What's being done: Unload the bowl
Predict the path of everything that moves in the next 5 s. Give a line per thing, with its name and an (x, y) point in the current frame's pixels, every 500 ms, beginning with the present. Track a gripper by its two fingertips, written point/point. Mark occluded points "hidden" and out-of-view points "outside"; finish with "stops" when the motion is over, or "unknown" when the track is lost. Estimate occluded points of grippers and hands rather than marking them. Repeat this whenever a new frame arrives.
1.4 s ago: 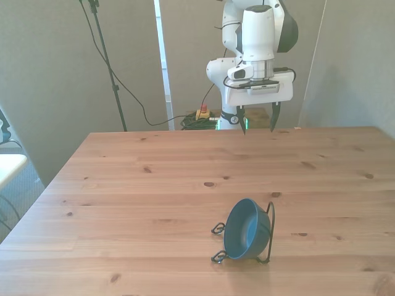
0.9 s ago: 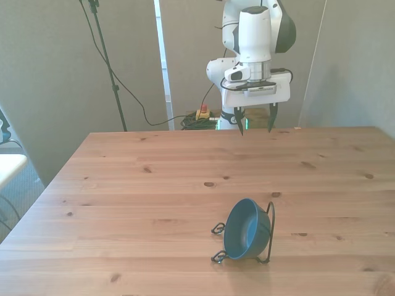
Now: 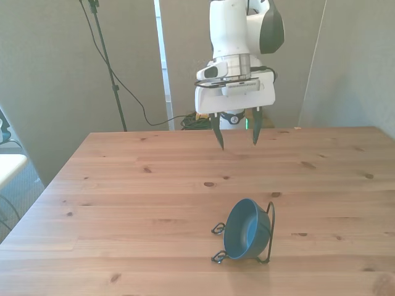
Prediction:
blue bowl: (247, 229) (247, 229) (247, 229) (247, 229) (247, 229) (247, 229) (247, 229) (247, 229) (246, 229) (238, 223) (233, 203)
gripper: (225, 145)/(254, 141) (222, 162)/(253, 155) (222, 182)/(254, 172) (231, 194)/(262, 181) (235, 200)/(266, 185) (235, 216)/(264, 198) (244, 220)/(271, 198) (245, 218)/(264, 202) (250, 213)/(259, 205) (259, 207)/(259, 207) (249, 183)/(249, 183)

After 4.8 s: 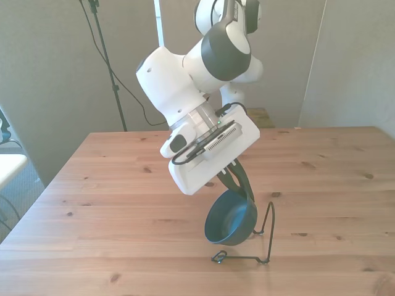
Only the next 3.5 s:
blue bowl: (231, 217) (236, 188) (241, 160) (239, 162) (238, 165) stops
gripper: (250, 199)/(250, 199) (253, 158)/(253, 158) (256, 150)/(256, 150) (250, 152)/(250, 152) (253, 157)/(254, 157) (252, 162)/(261, 158) (249, 156)/(269, 151) unknown

